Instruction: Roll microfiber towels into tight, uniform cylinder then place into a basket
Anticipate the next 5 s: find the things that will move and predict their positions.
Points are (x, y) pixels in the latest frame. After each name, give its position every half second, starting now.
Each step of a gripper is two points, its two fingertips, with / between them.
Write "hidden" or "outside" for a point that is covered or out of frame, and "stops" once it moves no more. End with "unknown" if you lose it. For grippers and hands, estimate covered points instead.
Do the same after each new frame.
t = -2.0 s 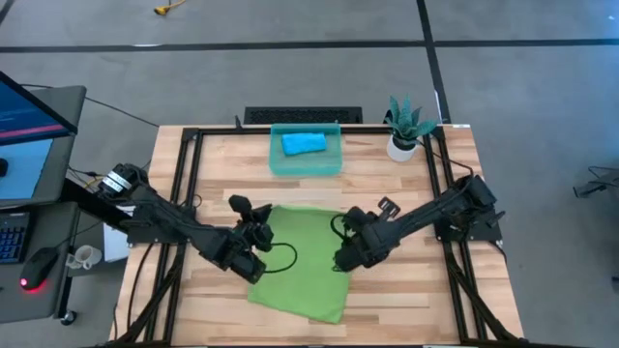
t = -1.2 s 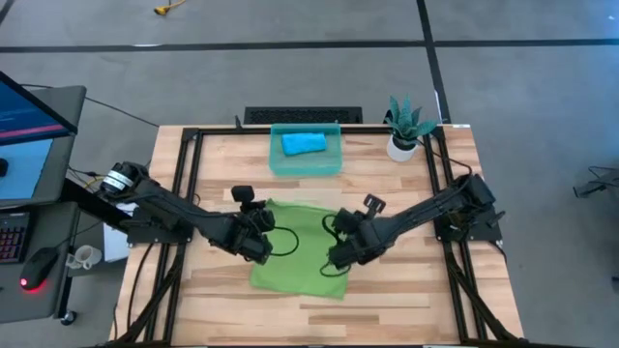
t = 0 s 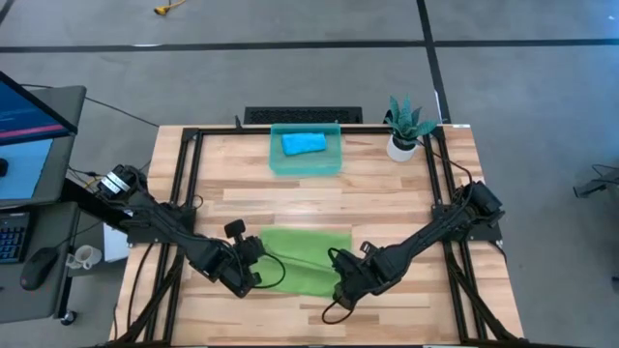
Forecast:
robot's left gripper: (261, 247)/(261, 247) (258, 254)/(258, 254) (258, 253)/(258, 256) (258, 248)/(260, 256) (274, 236)/(276, 243) (286, 245)/(284, 253) (283, 248)/(282, 254) (281, 254)/(280, 258) (275, 256)/(275, 256) (270, 278)/(270, 279) (269, 286)/(269, 286)
robot's right gripper: (346, 275)/(347, 275) (341, 280)/(341, 279) (341, 279)/(341, 279) (337, 282)/(337, 281) (336, 284)/(336, 283) (341, 282)/(341, 281) (339, 284)/(339, 284) (339, 284)/(339, 284) (339, 284)/(339, 283) (340, 288)/(340, 287) (341, 289)/(341, 289)

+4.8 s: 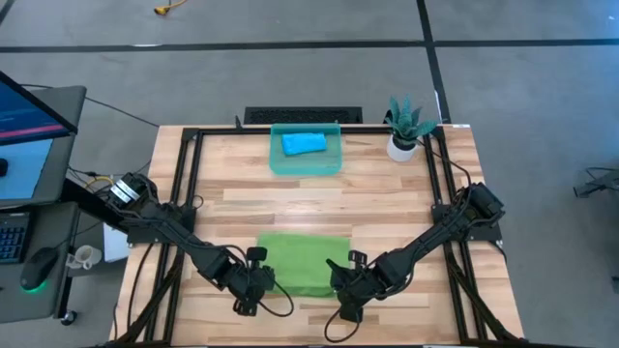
green microfiber towel: (302, 264) (302, 265) (301, 265) (301, 265) (301, 265) (301, 266) (302, 267) (305, 263) (308, 258) (308, 254) (309, 251)
robot's left gripper: (269, 286)/(269, 286) (269, 286)/(269, 286) (264, 290)/(263, 298) (272, 287)/(270, 296) (272, 256)/(273, 263) (279, 247)/(281, 254) (278, 251)/(281, 257) (277, 263)/(280, 269) (280, 266)/(282, 272) (300, 245)/(301, 252) (306, 220)/(307, 226)
robot's right gripper: (340, 289)/(340, 288) (341, 294)/(341, 291) (339, 297)/(340, 286) (334, 288)/(336, 278) (329, 277)/(332, 268) (327, 269)/(330, 261) (335, 276)/(338, 268) (338, 260)/(343, 253) (329, 230)/(333, 224) (342, 231)/(344, 225) (348, 226)/(350, 220)

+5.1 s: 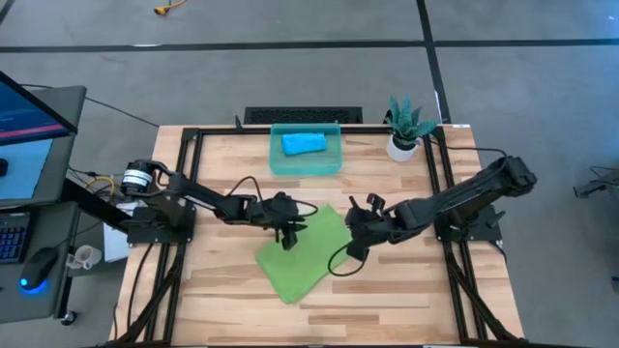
green microfiber towel: (309, 251) (309, 251) (308, 245) (295, 238) (295, 238) (295, 238) (295, 238) (305, 230) stops
robot's left gripper: (306, 220)/(307, 226) (309, 227)/(310, 233) (304, 221)/(307, 226) (288, 214)/(292, 219) (288, 212)/(291, 218) (283, 218)/(285, 224) (272, 224)/(275, 229) (275, 234)/(277, 239) (271, 241)/(272, 247) (270, 249)/(272, 256) (270, 250)/(272, 257)
robot's right gripper: (348, 227)/(350, 221) (346, 222)/(349, 216) (347, 222)/(349, 217) (347, 222)/(349, 217) (336, 222)/(339, 216) (323, 220)/(326, 215) (321, 230)/(323, 225) (327, 219)/(330, 214) (317, 236)/(319, 231) (302, 263)/(303, 257) (319, 269)/(320, 263)

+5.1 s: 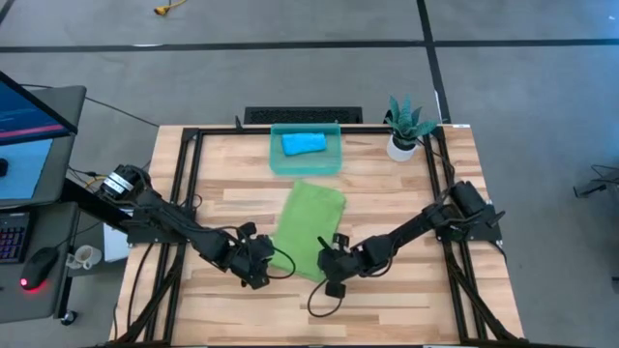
green microfiber towel: (308, 231) (315, 236) (323, 242) (326, 244) (326, 244) (326, 244) (326, 244) (326, 244) (326, 244) (322, 256) (316, 270)
robot's left gripper: (270, 251)/(272, 258) (275, 253)/(275, 260) (281, 255)/(282, 263) (292, 258)/(292, 273) (303, 280)/(300, 294) (301, 281)/(297, 295) (303, 275)/(300, 288) (302, 277)/(301, 281) (301, 279)/(301, 279) (294, 286)/(294, 286) (283, 293)/(283, 293)
robot's right gripper: (322, 270)/(323, 264) (345, 277)/(345, 271) (355, 285)/(355, 279) (356, 279)/(356, 272) (350, 296)/(349, 286) (347, 311)/(346, 295) (349, 299)/(348, 284) (348, 297)/(348, 283) (349, 287)/(350, 281) (344, 297)/(344, 296) (332, 320)/(332, 320)

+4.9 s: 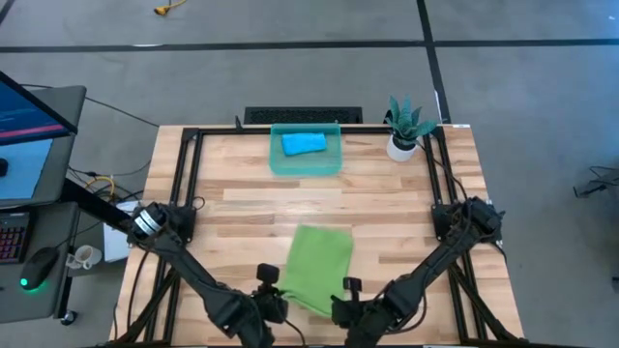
robot's left gripper: (284, 292)/(284, 292) (286, 271)/(286, 272) (295, 246)/(295, 246) (297, 241)/(297, 243) (297, 239)/(298, 246) (295, 242)/(297, 251) (291, 266)/(290, 275) (288, 286)/(287, 294) (277, 268)/(276, 276) (284, 274)/(282, 284) (298, 269)/(297, 278)
robot's right gripper: (334, 316)/(334, 316) (339, 293)/(339, 292) (346, 265)/(346, 265) (346, 256)/(347, 255) (346, 257)/(348, 254) (345, 255)/(350, 247) (356, 277)/(360, 269) (342, 296)/(343, 286) (334, 295)/(335, 285) (333, 297)/(334, 287) (332, 286)/(334, 279)

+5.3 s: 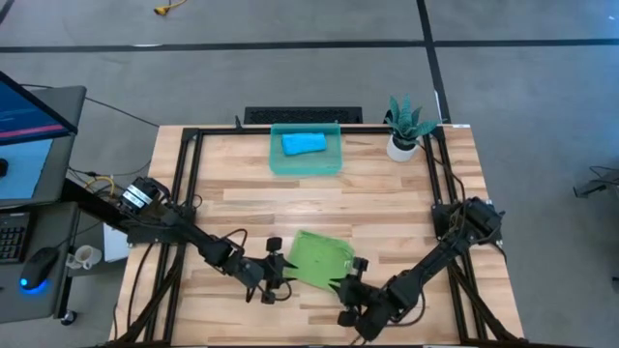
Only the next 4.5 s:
robot's left gripper: (298, 269)/(297, 278) (294, 262)/(294, 271) (294, 264)/(293, 273) (299, 265)/(299, 274) (298, 268)/(298, 276) (293, 267)/(294, 276) (294, 269)/(294, 278) (296, 279)/(297, 288) (292, 284)/(291, 293) (286, 288)/(285, 298)
robot's right gripper: (329, 284)/(330, 279) (332, 285)/(332, 285) (333, 285)/(333, 285) (333, 285)/(333, 284) (335, 287)/(335, 286) (338, 293)/(338, 289) (338, 299)/(338, 292) (348, 304)/(347, 296) stops

